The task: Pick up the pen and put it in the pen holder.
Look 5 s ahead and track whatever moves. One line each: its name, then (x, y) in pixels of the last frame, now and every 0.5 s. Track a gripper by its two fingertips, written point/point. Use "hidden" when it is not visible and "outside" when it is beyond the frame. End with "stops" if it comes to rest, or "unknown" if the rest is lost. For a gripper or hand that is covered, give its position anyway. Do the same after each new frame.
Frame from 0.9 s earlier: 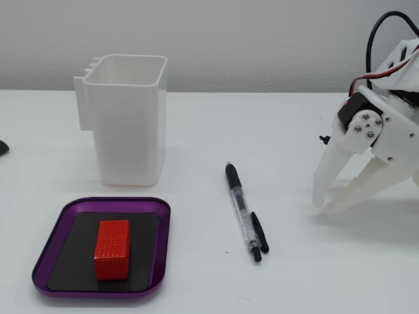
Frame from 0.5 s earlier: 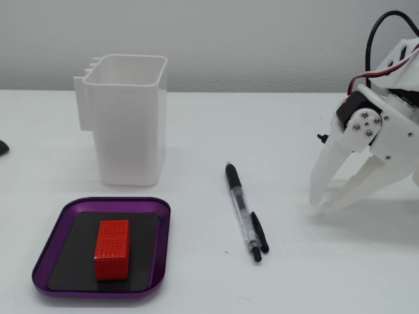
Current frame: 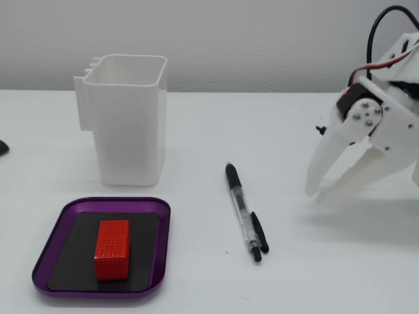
black and clear pen: (244, 212) (244, 212) (244, 212) (239, 218) (231, 229) (200, 253) (192, 257) (191, 258) (220, 254) (244, 227) (185, 64)
white robot gripper: (309, 195)/(318, 203) (295, 149)/(310, 158) (246, 203)/(298, 206) (232, 204)/(284, 206) (243, 163)/(271, 168) (243, 103)/(255, 111) (231, 138)/(253, 147) (179, 212)/(232, 220) (200, 229)/(241, 235) (229, 212)/(249, 216) (185, 53)/(200, 58)

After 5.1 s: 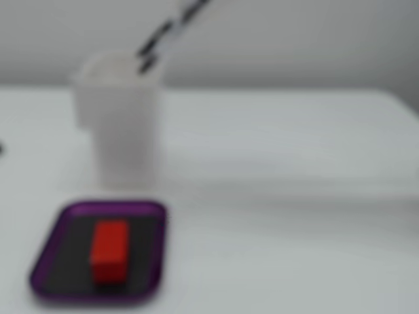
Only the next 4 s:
black and clear pen: (174, 31) (129, 46) (119, 40) (117, 60) (117, 67) stops
white robot gripper: (177, 21)/(190, 26) (138, 37)/(150, 44) (123, 19)/(139, 30) (109, 22)/(139, 38) (105, 25)/(140, 43) outside outside (268, 158)/(299, 180) (287, 190)/(309, 205)

